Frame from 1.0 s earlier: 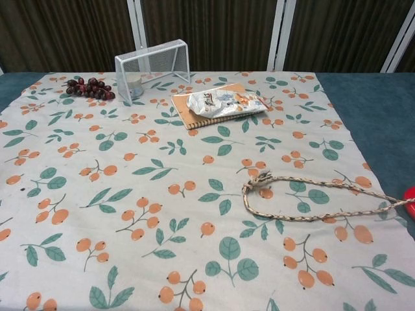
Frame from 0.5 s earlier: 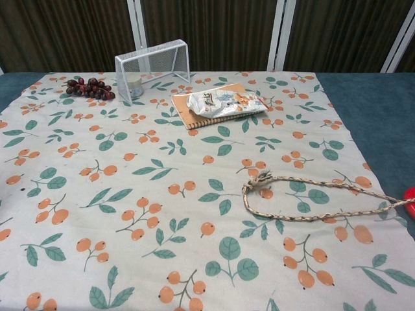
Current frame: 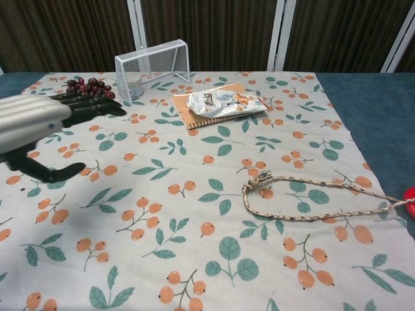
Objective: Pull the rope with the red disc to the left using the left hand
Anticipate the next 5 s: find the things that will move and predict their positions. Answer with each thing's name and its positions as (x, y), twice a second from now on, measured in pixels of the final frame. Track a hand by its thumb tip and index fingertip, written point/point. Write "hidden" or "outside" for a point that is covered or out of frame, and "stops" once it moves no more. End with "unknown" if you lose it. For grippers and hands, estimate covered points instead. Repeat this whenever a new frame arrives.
red disc: (414, 209) (414, 209) (414, 209) (414, 209) (414, 209) (414, 209) (405, 207) (350, 200) (188, 184) (76, 175) (36, 172)
braided rope loop: (318, 197) (318, 197) (318, 197) (317, 198) (315, 199) (313, 198) (300, 198) (243, 187) (80, 156) (15, 151) (4, 160)
robot hand: (85, 165)/(126, 113) (162, 187)/(208, 144) (204, 196)/(251, 164) (218, 201)/(259, 180) (216, 206)/(245, 196) (212, 202)/(234, 196) (199, 196)/(197, 196) (147, 171)/(139, 171) outside outside outside

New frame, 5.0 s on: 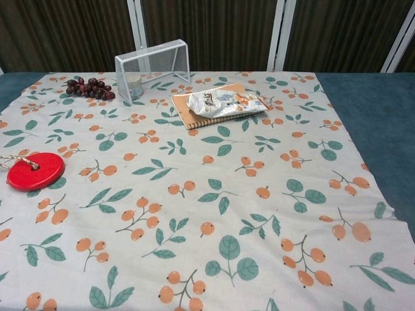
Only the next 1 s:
braided rope loop: (4, 160) (2, 146) (16, 157)

